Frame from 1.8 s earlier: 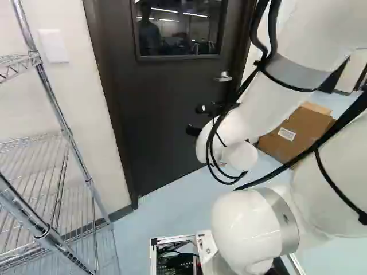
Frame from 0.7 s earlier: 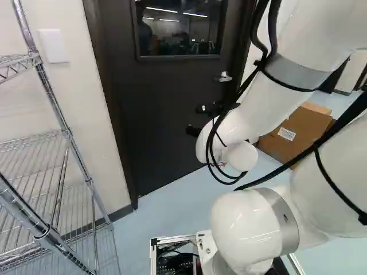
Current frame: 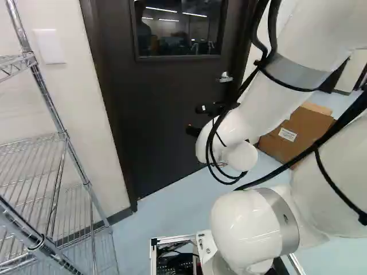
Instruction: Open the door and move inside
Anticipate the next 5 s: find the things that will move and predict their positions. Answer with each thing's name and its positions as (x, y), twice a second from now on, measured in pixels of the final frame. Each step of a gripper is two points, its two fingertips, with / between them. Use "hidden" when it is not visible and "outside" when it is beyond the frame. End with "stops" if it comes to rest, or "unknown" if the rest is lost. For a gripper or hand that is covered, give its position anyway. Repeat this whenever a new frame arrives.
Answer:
dark door with window: (170, 87) (150, 91) (125, 96) (116, 100) stops
robot's right gripper: (190, 125)/(215, 123) (190, 125)/(215, 123) (190, 125)/(215, 123) (190, 125)/(215, 123) (190, 124)/(214, 123) (190, 117)/(215, 115) (192, 106)/(216, 103) (190, 96)/(214, 90) (188, 89)/(210, 80) (187, 86)/(207, 72) (188, 84)/(207, 71)

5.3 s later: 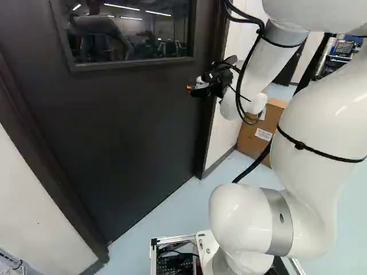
robot's right gripper: (187, 85)/(206, 73) (185, 90)/(202, 79) (181, 96)/(198, 85) (181, 103)/(197, 92) (181, 112)/(199, 101) (181, 114)/(198, 104) (181, 113)/(198, 103) (182, 107)/(199, 96) (183, 101)/(200, 89) (183, 93)/(201, 81) (184, 85)/(201, 73)

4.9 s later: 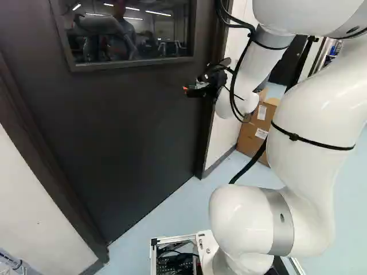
dark door with window: (115, 101) (115, 101) (115, 101) (115, 101) (115, 101) (114, 100) (113, 99) (112, 99) (110, 97) (107, 96) (105, 95)
robot's right gripper: (183, 86)/(201, 75) (185, 85)/(202, 73) (184, 90)/(201, 79) (183, 95)/(200, 85) (183, 101)/(200, 91) (182, 104)/(197, 95) (178, 103)/(193, 94) (175, 102)/(189, 93) (171, 101)/(184, 91) (165, 100)/(177, 89) (160, 99)/(172, 88)

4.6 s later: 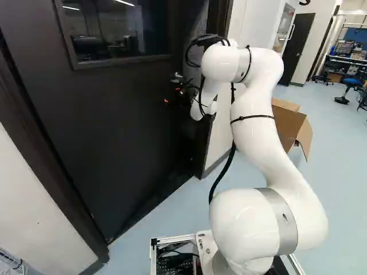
robot's right gripper: (164, 100)/(176, 89) (160, 98)/(171, 87) (159, 100)/(171, 89) (157, 102)/(169, 91) (153, 105)/(166, 94) (148, 108)/(162, 96) (142, 112)/(156, 99) (138, 113)/(152, 100) (137, 113)/(151, 99) (133, 112)/(147, 98) (131, 111)/(144, 97)

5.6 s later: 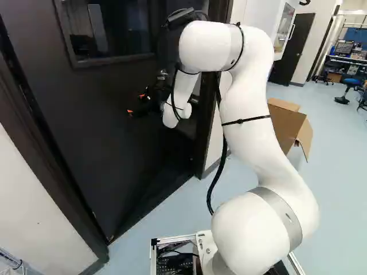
dark door with window: (100, 93) (100, 93) (100, 93) (100, 93) (100, 93) (100, 93) (97, 96) (93, 100) (90, 106) (87, 113) (85, 119)
robot's right gripper: (127, 110)/(140, 96) (127, 108)/(141, 95) (136, 104)/(153, 94) (148, 101)/(167, 94) (161, 103)/(181, 100) (172, 107)/(194, 108) (176, 110)/(198, 110) stops

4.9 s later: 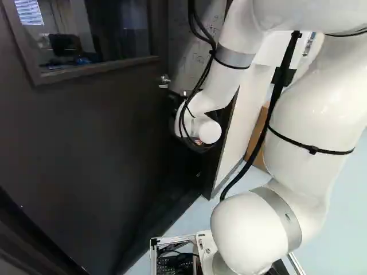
dark door with window: (85, 119) (85, 119) (86, 120) (86, 120) (86, 120) (86, 120) (86, 120) (85, 120) (84, 119) (80, 118) (77, 116)
robot's right gripper: (176, 110)/(198, 110) (176, 110)/(198, 110) (175, 110)/(197, 110) (172, 109)/(194, 109) (169, 108)/(191, 109) (166, 108)/(188, 110) (162, 108)/(184, 110) (156, 108)/(178, 110) (149, 108)/(171, 109) (141, 107)/(164, 108) (134, 107)/(156, 108)

